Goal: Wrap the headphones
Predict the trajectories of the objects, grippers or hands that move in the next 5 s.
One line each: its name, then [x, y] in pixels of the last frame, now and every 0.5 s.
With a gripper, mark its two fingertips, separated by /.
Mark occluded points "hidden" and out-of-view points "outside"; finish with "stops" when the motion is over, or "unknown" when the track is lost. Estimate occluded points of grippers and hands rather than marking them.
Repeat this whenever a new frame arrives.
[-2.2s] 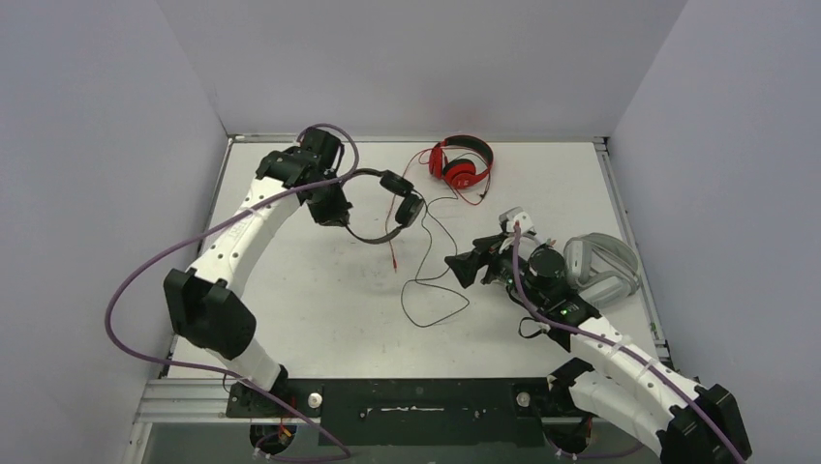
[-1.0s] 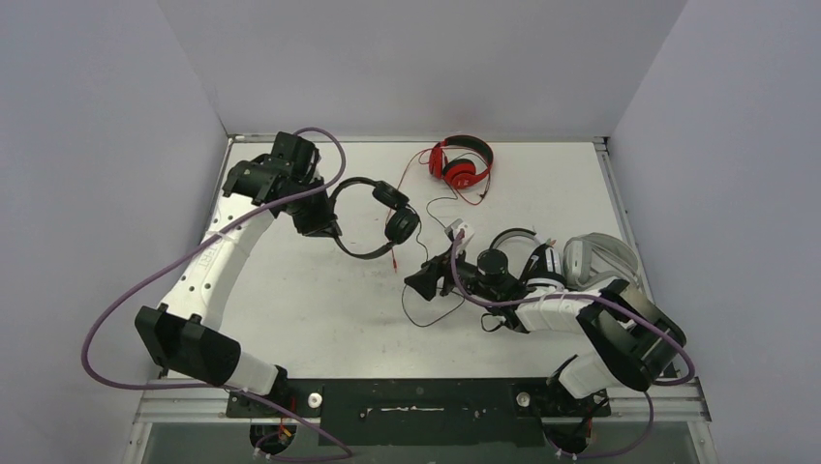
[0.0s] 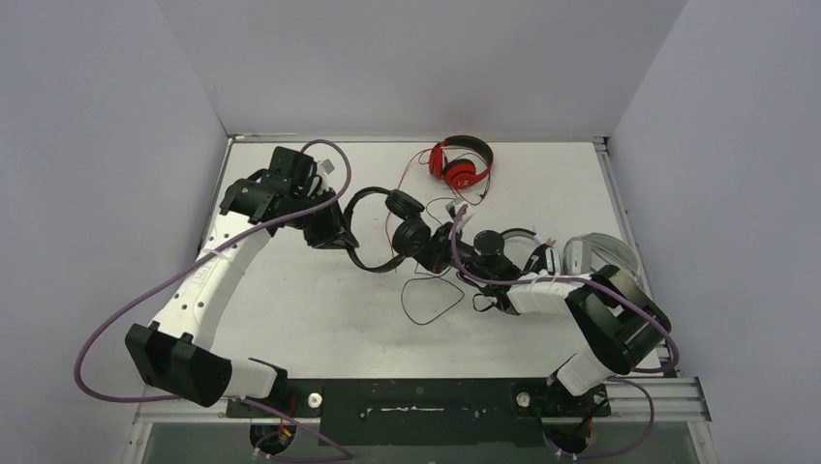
black headphones: [389, 228] [403, 215] [383, 191] [353, 178] [350, 216] [375, 248] [404, 271] [424, 283] [445, 276] [457, 257] [435, 212]
robot's left gripper: [355, 245]/[357, 245] [378, 238]/[380, 237] [370, 213]/[371, 212] [314, 209]/[315, 207] [291, 223]/[293, 222] [334, 235]/[336, 236] [365, 260]/[366, 261] [385, 270]/[387, 271] [411, 274]/[412, 274] [430, 263]/[431, 263] [410, 224]/[411, 223]
robot's right gripper: [406, 249]/[408, 248] [392, 271]/[397, 265] [371, 314]/[374, 308] [360, 332]/[361, 330] [363, 288]/[365, 286] [398, 251]/[401, 249] [442, 221]/[444, 220] [455, 238]/[458, 236] [446, 247]/[449, 245] [429, 257]/[434, 252] [405, 262]/[406, 260]

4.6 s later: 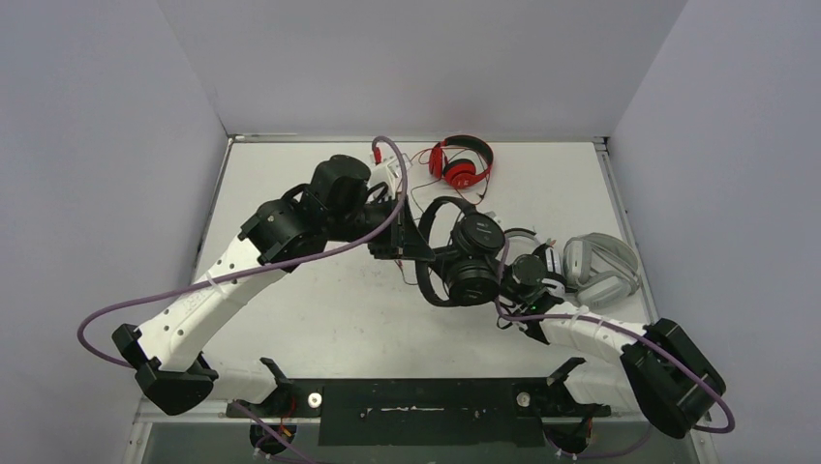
black headphones: [460, 251] [425, 197] [393, 195] [378, 204] [367, 214] [361, 212] [369, 196] [377, 193] [379, 191] [378, 188] [356, 207]
robot's left gripper: [432, 255]/[434, 255] [396, 214]/[398, 213] [353, 211]/[355, 210] [335, 216]/[336, 215] [326, 228]/[328, 227] [313, 228]/[315, 227] [322, 207]/[324, 206] [338, 208]/[340, 208] [341, 209]/[343, 209] [339, 202]/[340, 202] [309, 218]/[311, 217]
robot's right gripper: [423, 256]/[427, 251] [399, 273]/[400, 270] [382, 318]/[383, 314] [369, 321]/[369, 311] [362, 289]/[363, 281] [373, 272]/[380, 261] [414, 280]/[441, 262] [390, 269]/[419, 246] [384, 237]/[396, 229] [378, 283]/[379, 281] [369, 319]/[370, 317]

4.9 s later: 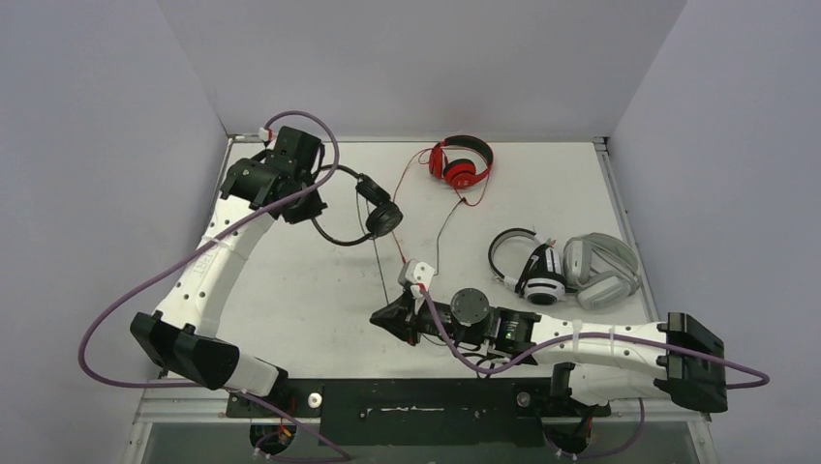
black headphones: [358, 205] [345, 223] [373, 253] [381, 264] [388, 270] [394, 270] [393, 269] [389, 270] [391, 278] [400, 287] [413, 286]
robot's left gripper: [311, 214]/[313, 213] [300, 233]/[302, 232] [334, 253]/[336, 253] [340, 259]/[342, 259] [346, 261]/[348, 262] [353, 264]/[355, 264] [350, 263]/[352, 263] [344, 260]/[346, 260] [348, 268]/[350, 269] [356, 272]/[358, 272] [376, 282]/[377, 282]
robot's right gripper: [370, 319]/[371, 316] [365, 290]/[367, 287] [383, 257]/[385, 254] [398, 252]/[400, 250] [425, 278]/[436, 265] [422, 326]/[436, 298] [426, 302]/[427, 300] [429, 274]/[431, 271] [402, 262]/[404, 259] [430, 239]/[434, 237] [431, 241]/[435, 239]

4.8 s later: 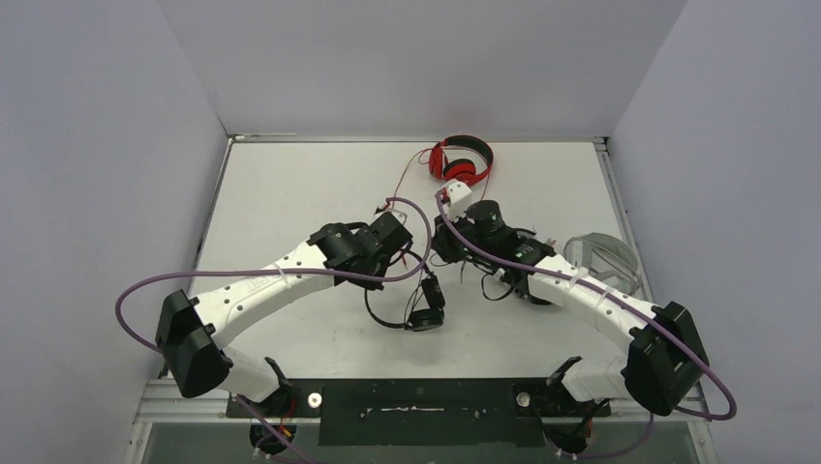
black headphones: [407, 292] [427, 273] [441, 238] [429, 216] [424, 204] [423, 199] [423, 198] [424, 197] [426, 197] [423, 193] [393, 169]
robot's left gripper: [368, 280]/[369, 280] [393, 269]/[395, 270] [403, 233]/[405, 233] [391, 218]/[392, 218] [385, 208]/[387, 208] [384, 205]/[386, 204] [385, 204]/[386, 204] [386, 203]/[388, 203] [388, 204]/[390, 203] [388, 203]/[389, 203] [370, 182]/[371, 181]
robot's right gripper: [430, 242]/[434, 240] [422, 245]/[426, 243] [420, 260]/[423, 257] [449, 241]/[460, 235] [454, 254]/[468, 247] [453, 256]/[469, 244] [454, 249]/[474, 229] [432, 256]/[449, 237] [422, 243]/[435, 226] [410, 241]/[412, 236] [415, 271]/[416, 270]

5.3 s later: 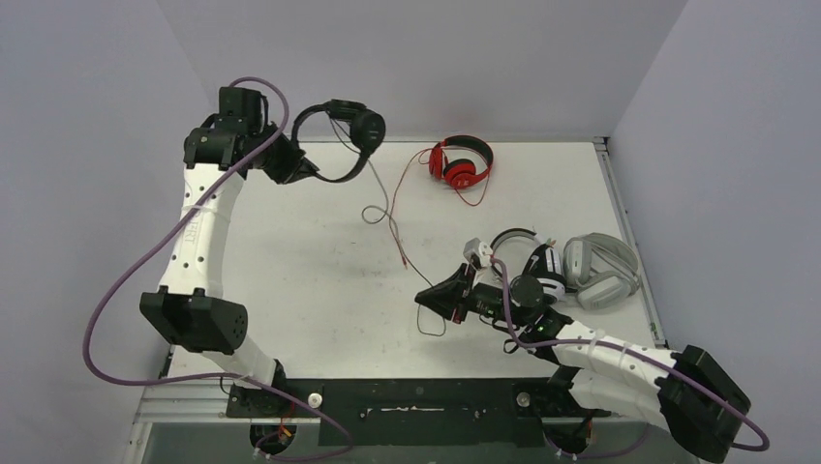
black headphones: [341, 137] [316, 154] [323, 191] [344, 220] [369, 248] [392, 272] [407, 287] [414, 287] [409, 241] [402, 202] [371, 209]
robot's left gripper: [316, 171]/[317, 169] [278, 188]/[279, 186] [271, 212]/[273, 211] [309, 232]/[311, 232] [331, 247]/[333, 247] [356, 258]/[358, 259] [369, 271]/[371, 272] [383, 273]/[385, 273] [392, 241]/[394, 241] [372, 217]/[374, 216] [327, 221]/[328, 220]
robot's right gripper: [416, 296]/[417, 294] [419, 319]/[420, 316] [422, 285]/[423, 283] [417, 223]/[419, 220] [412, 176]/[414, 174] [425, 162]/[428, 160] [470, 158]/[473, 157] [471, 199]/[473, 199] [456, 253]/[458, 252] [412, 303]/[413, 300] [387, 296]/[387, 292]

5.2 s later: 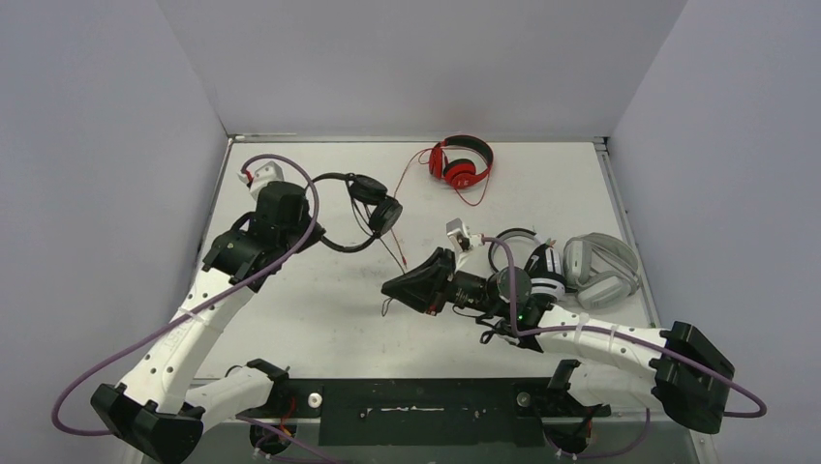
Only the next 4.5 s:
black headphones: [358, 211] [354, 228] [373, 245] [394, 260] [408, 274] [415, 279] [417, 269] stops
robot's left gripper: [316, 227]/[317, 226] [305, 239]/[307, 239] [330, 245]/[332, 245] [352, 249]/[354, 250] [371, 268]/[373, 268] [380, 270]/[382, 271] [380, 258]/[382, 259] [388, 264]/[389, 264] [390, 266]/[391, 266] [383, 268]/[385, 269]
robot's right gripper: [382, 288]/[382, 285] [358, 269]/[359, 266] [379, 235]/[381, 234] [412, 246]/[414, 245] [426, 237]/[428, 235] [440, 227]/[448, 221] [444, 249]/[461, 235] [440, 240]/[455, 225] [431, 225]/[436, 220] [458, 198]/[460, 197]

